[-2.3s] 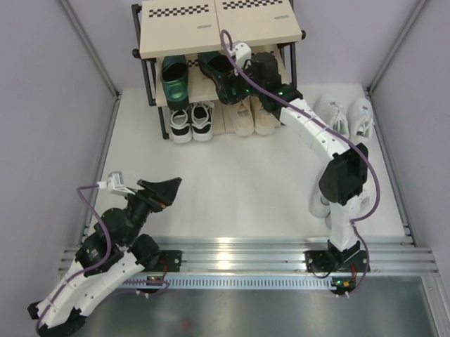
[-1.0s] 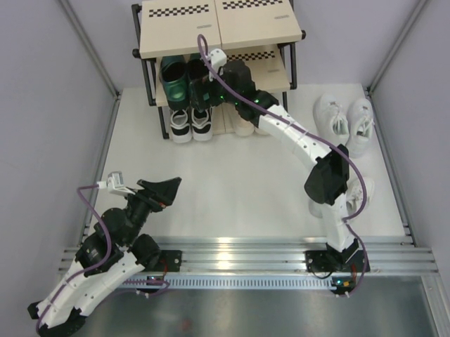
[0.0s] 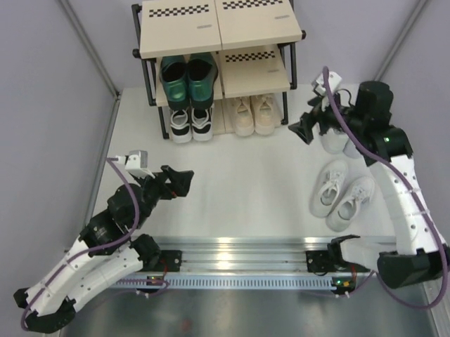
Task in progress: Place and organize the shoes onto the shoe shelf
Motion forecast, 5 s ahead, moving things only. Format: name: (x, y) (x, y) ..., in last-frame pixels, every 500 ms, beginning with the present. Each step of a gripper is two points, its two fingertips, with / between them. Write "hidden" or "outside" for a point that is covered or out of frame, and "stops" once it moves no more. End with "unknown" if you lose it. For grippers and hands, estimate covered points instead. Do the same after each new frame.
left gripper: (193, 171)/(186, 195) (200, 167)/(194, 188) (184, 119)/(192, 142) (178, 94)/(186, 118) (178, 84)/(185, 108) (178, 83)/(185, 107) (177, 84)/(184, 108) (176, 84)/(183, 108) (180, 128)/(179, 151) (186, 174)/(176, 194) (197, 185)/(181, 201)
right gripper: (288, 127)/(304, 114) (323, 171)/(336, 184) (321, 178)/(335, 189) (318, 178)/(332, 191) (317, 178)/(331, 192) (317, 178)/(331, 192) (317, 178)/(331, 192) (316, 178)/(331, 192) (323, 176)/(336, 188) (329, 176)/(341, 185) (331, 186)/(342, 192)

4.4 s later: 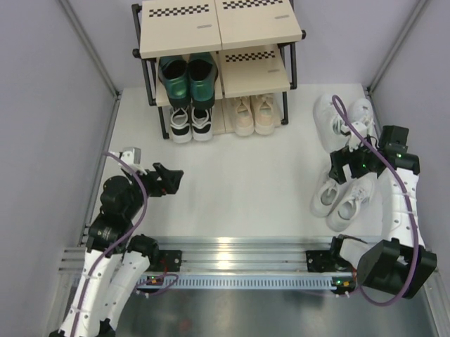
small white sneaker: (329, 188) (329, 188) (328, 187) (317, 188) (290, 196) (267, 203) (253, 195) (247, 188) (248, 180) (249, 176) (256, 156)
left gripper: (184, 171)/(175, 192) (194, 183)/(180, 199) (205, 191)/(184, 205) (218, 192)/(195, 205) (236, 190)/(215, 202) (250, 190)/(231, 200) (234, 189)/(219, 202) (229, 184)/(215, 199) (232, 177)/(218, 193) (231, 175)/(217, 191) (220, 168)/(202, 190)
right gripper: (329, 174)/(341, 184) (331, 184)/(341, 190) (333, 189)/(340, 192) (325, 189)/(328, 191) (300, 194)/(303, 196) (278, 199)/(282, 200) (281, 207)/(281, 185) (275, 204)/(279, 175) (269, 203)/(274, 173) (269, 194)/(276, 171) (273, 177)/(282, 154)

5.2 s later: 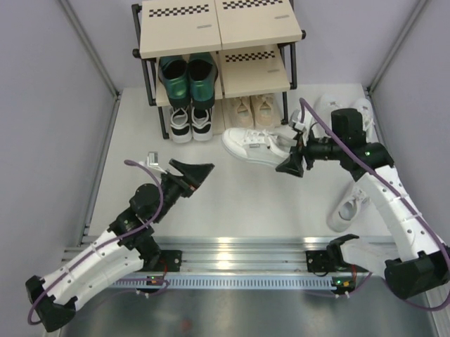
small white sneaker: (259, 147) (256, 93) (241, 74) stops
small white sneaker: (351, 204) (351, 204) (351, 204) (351, 204) (351, 204) (351, 204) (351, 204) (351, 204) (351, 204) (346, 187) (294, 189)
left gripper: (214, 165)/(195, 190) (198, 168)/(182, 194) (196, 170)/(180, 195) (195, 170)/(179, 196) (195, 170)/(179, 196) (199, 173)/(182, 198) (203, 177)/(187, 201) (214, 189)/(198, 208) (218, 192)/(200, 211) (229, 198)/(208, 213) (251, 184)/(229, 195)
right gripper: (276, 169)/(285, 145) (266, 117)/(278, 95) (241, 83)/(257, 76) (236, 75)/(254, 72) (232, 70)/(255, 69) (260, 94)/(277, 90) (297, 126)/(303, 117) (350, 197)/(363, 193) (350, 215)/(358, 211) (353, 197)/(357, 200) (306, 190)/(309, 193)

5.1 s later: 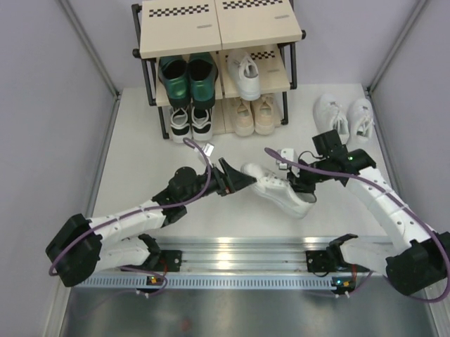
small white sneaker: (278, 190) (269, 191) (252, 187) (249, 177) (250, 172) (258, 166) (274, 145) (287, 109) (282, 80) (273, 71) (270, 71)
left gripper: (257, 180)/(236, 190) (253, 183)/(234, 193) (237, 183)/(222, 196) (236, 174)/(222, 189) (238, 169)/(223, 185) (239, 164)/(229, 177) (229, 159)/(216, 177) (208, 163)/(190, 188) (197, 170)/(181, 196) stops
right gripper: (292, 189)/(295, 192) (283, 190)/(288, 187) (278, 195)/(284, 166) (274, 199)/(282, 169) (271, 193)/(281, 167) (276, 188)/(286, 163) (288, 171)/(301, 149) (295, 138)/(309, 118) (285, 104)/(300, 89) (269, 79)/(286, 74) (263, 70)/(281, 70)

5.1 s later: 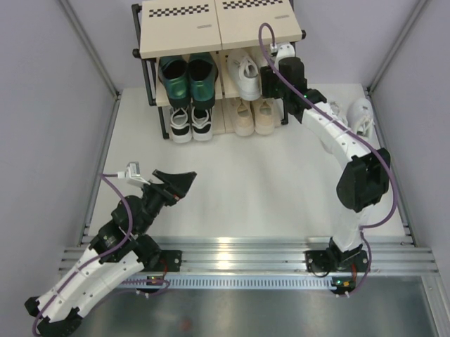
right gripper: (262, 69)/(281, 69) (262, 63)/(282, 62) (262, 96)/(277, 78) (243, 90)/(256, 75) (227, 89)/(237, 76) (219, 88)/(229, 75) (216, 86)/(225, 73) (218, 83)/(228, 71) (222, 76)/(232, 66) (318, 130)/(317, 105) (365, 146)/(371, 139)

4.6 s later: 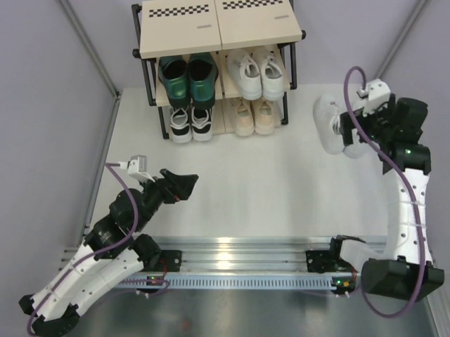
large white sneaker: (359, 128) (359, 128) (359, 128) (361, 132) (363, 139) (354, 126) (291, 146) (272, 154) (266, 163) (248, 189) (251, 212)
left gripper: (198, 176)/(186, 199) (200, 182)/(188, 206) (202, 185)/(188, 206) (211, 184)/(197, 204) (225, 185)/(208, 202) (231, 183)/(212, 199) (249, 170)/(229, 187) (259, 156)/(239, 173) (256, 155)/(236, 171) (244, 181)/(224, 190) (250, 200)/(233, 194)
right gripper: (346, 145)/(342, 116) (372, 146)/(382, 147) (361, 132)/(374, 129) (360, 139)/(366, 140) (365, 149)/(370, 150) (362, 149)/(366, 154) (310, 159)/(315, 163) (293, 163)/(298, 168) (287, 170)/(292, 169) (282, 192)/(286, 161) (259, 177)/(261, 155)

